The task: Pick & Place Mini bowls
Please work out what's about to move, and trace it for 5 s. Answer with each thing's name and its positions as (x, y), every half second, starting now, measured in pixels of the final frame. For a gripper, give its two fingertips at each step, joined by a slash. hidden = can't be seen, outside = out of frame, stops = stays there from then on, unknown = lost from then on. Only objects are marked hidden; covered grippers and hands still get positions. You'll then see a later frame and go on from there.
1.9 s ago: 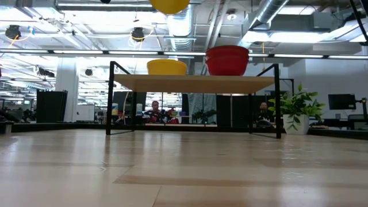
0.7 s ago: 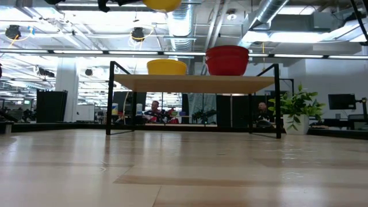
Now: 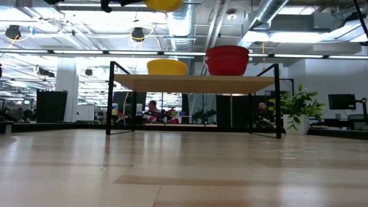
yellow mini bowl: (163, 0) (164, 4) (164, 9) (165, 15) (166, 21) (167, 28) (166, 37) (161, 44) (163, 47) (167, 50) (170, 52)
robot's left gripper: outside (146, 7)/(146, 7) (151, 14)/(151, 14) (157, 25)/(157, 25) (160, 48)/(160, 48) (150, 37)/(150, 37) (153, 44)/(153, 44) (144, 53)/(144, 53) (143, 53)/(143, 53) (151, 55)/(151, 55) (152, 59)/(152, 59)

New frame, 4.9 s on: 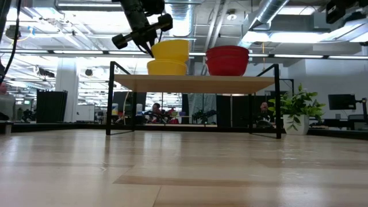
yellow mini bowl: (170, 52) (168, 54) (167, 56) (166, 59) (165, 61) (165, 63) stops
robot's left gripper: (154, 59)/(154, 59) (149, 61)/(149, 61) (148, 62)/(149, 61) (145, 62)/(150, 60) (152, 41)/(155, 39) (155, 54)/(155, 53) (154, 63)/(154, 63) (159, 56)/(160, 56) (158, 63)/(158, 63) (166, 21)/(166, 21) outside

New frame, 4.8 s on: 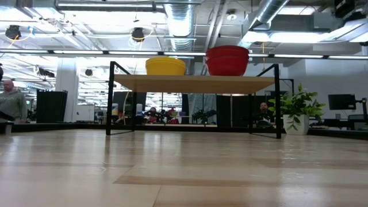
robot's left gripper: outside outside (98, 1)/(98, 1) (102, 14)/(101, 14) outside (86, 9)/(86, 8) (88, 15)/(88, 15) (88, 15)/(88, 15) (91, 23)/(90, 23) (93, 16)/(92, 16) (87, 12)/(87, 12)
robot's right gripper: outside outside outside outside/(318, 3) outside outside/(316, 5) (324, 5)/(312, 16) (315, 19)/(305, 28) (301, 39)/(293, 46) (307, 37)/(298, 44) (308, 37)/(299, 45)

